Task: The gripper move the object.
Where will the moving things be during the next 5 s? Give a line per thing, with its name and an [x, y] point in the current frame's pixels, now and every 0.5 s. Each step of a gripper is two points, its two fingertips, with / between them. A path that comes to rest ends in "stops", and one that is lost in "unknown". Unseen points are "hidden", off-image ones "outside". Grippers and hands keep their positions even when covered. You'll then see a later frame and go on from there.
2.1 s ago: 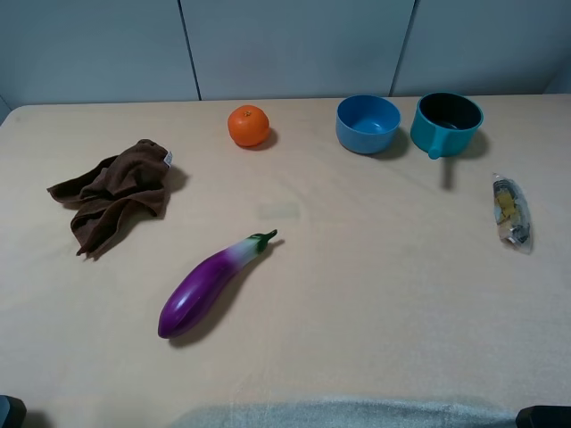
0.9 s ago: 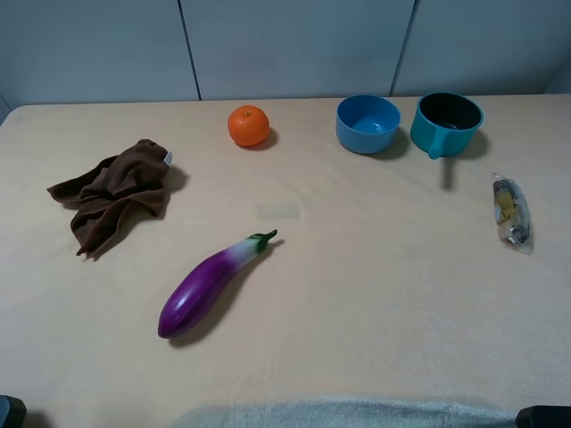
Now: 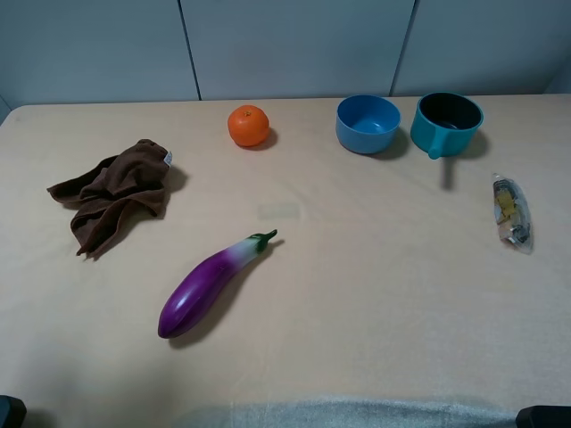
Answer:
black robot gripper: outside outside [0, 95]/[54, 110] [51, 75]/[131, 92] [123, 73]/[191, 93] [162, 85]/[223, 106] [186, 101]/[242, 121] [209, 117]/[261, 137] [219, 124]/[266, 142] [225, 129]/[267, 145] [227, 130]/[266, 145]

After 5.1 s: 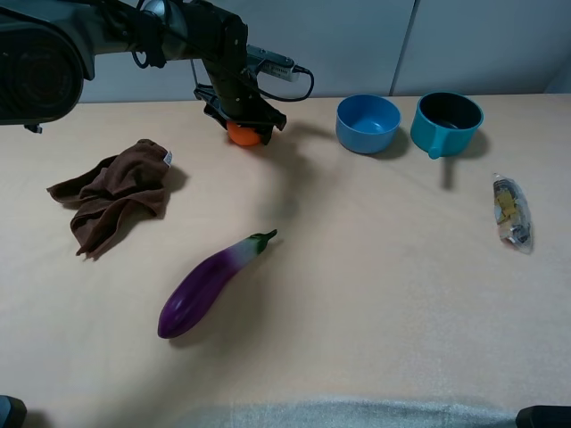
orange mandarin: [247, 126] [246, 113] [242, 96] [236, 83] [248, 64] [258, 80] [270, 112] [305, 164] [332, 205] [320, 250] [297, 281]
black robot gripper: [227, 130]/[266, 144] [226, 117]/[266, 131] [221, 101]/[263, 116] [214, 91]/[260, 105] [224, 72]/[273, 87] [233, 85]/[285, 107] [244, 112]/[297, 144] [278, 157]/[329, 201] [305, 194]/[356, 246] [294, 236]/[342, 290] [275, 267]/[316, 321]

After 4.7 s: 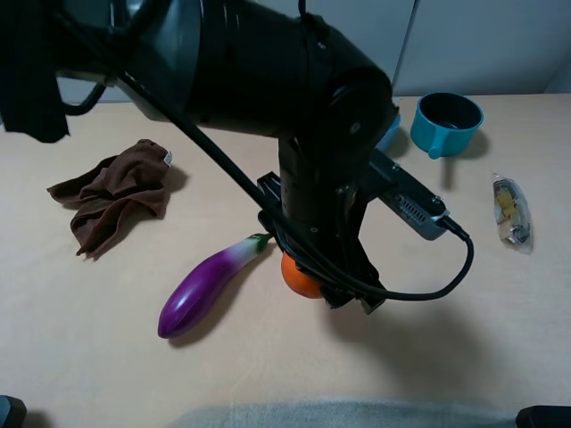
orange mandarin: [310, 268] [287, 290] [280, 299] [276, 304] stops
black robot gripper: [285, 254]/[332, 308] [268, 276]/[305, 331] [266, 283]/[292, 344] [267, 288]/[284, 352] [267, 289]/[281, 355] [264, 283]/[278, 356] [261, 278]/[277, 357] [253, 261]/[277, 346] [231, 236]/[265, 335] [164, 203]/[210, 305] [83, 168]/[143, 268]

